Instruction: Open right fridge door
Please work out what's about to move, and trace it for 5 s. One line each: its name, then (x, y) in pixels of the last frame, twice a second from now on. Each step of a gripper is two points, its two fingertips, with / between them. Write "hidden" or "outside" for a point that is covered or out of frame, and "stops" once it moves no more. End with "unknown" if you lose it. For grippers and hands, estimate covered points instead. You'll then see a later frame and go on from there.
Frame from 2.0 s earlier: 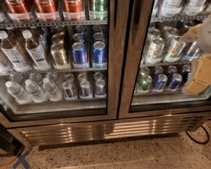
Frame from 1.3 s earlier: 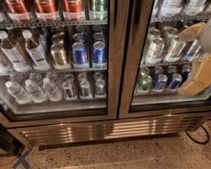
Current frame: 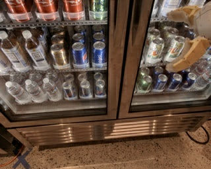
robot gripper: (167, 16)/(167, 68) (161, 19)/(160, 65) (152, 24)/(152, 65) (146, 25)/(147, 64) (147, 20)/(147, 58) (148, 16)/(147, 52) (146, 16)/(145, 49) (139, 18)/(138, 48) (132, 23)/(133, 49) (130, 24)/(130, 41) (131, 25)/(132, 29)

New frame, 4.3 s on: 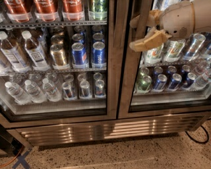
steel-framed glass fridge door: (168, 58) (168, 58) (168, 58) (168, 59) (168, 59) (169, 60) (169, 61) (169, 61) (170, 63) stops
robot gripper: (130, 23)/(130, 46) (131, 25)/(131, 33) (131, 25)/(131, 28) (131, 25)/(131, 28) (131, 26)/(131, 29) (132, 28)/(132, 30) (133, 29)/(133, 32) (134, 31)/(134, 33) (136, 33)/(136, 36) (137, 33)/(137, 36) (139, 34)/(139, 37)

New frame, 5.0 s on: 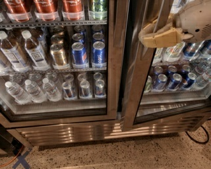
steel-framed glass fridge door: (170, 64) (171, 64) (171, 65) (171, 66) (172, 66) (172, 67) (172, 67) (173, 69) (174, 69) stops
robot gripper: (139, 34)/(139, 37) (140, 34)/(140, 37) (142, 36)/(142, 39) (143, 36)/(144, 39) (144, 36)/(145, 40) (146, 37)/(147, 40) (147, 38)/(148, 41) (150, 39)/(151, 43) (152, 40)/(153, 44) (154, 41)/(155, 45) (155, 42)/(155, 47)

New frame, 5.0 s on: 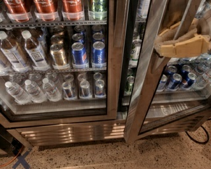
steel-framed glass fridge door: (174, 70) (175, 70) (175, 71) (175, 71) (175, 71) (175, 71) (174, 70) (172, 67) (170, 64) (174, 69) (181, 77)
robot gripper: (155, 42)/(155, 47) (155, 43)/(156, 47) (156, 44)/(157, 48) (157, 44)/(158, 48) (157, 44)/(157, 48) (157, 44)/(158, 49) (154, 44)/(159, 60) (157, 34)/(174, 76) (172, 22)/(193, 87) (206, 19)/(210, 89) outside

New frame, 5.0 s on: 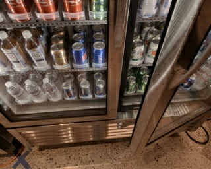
steel-framed glass fridge door: (181, 77) (185, 83) (187, 87) (188, 91) (188, 93) (189, 103) (190, 118) (193, 136) (198, 145) (204, 148) (208, 147)

